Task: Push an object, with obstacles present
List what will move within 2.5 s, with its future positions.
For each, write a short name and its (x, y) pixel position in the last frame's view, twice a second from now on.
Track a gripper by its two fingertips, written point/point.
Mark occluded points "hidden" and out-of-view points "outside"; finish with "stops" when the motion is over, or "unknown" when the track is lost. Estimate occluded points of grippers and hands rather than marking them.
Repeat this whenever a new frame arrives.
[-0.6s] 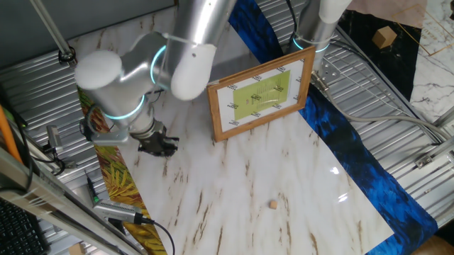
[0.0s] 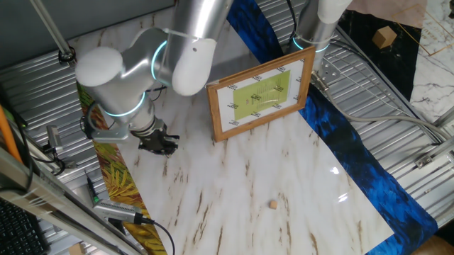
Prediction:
gripper: (169, 156)/(169, 156) (163, 141)/(163, 141) (159, 120)/(159, 120) (159, 118)/(159, 118) (159, 118)/(159, 118) (156, 96)/(156, 96)

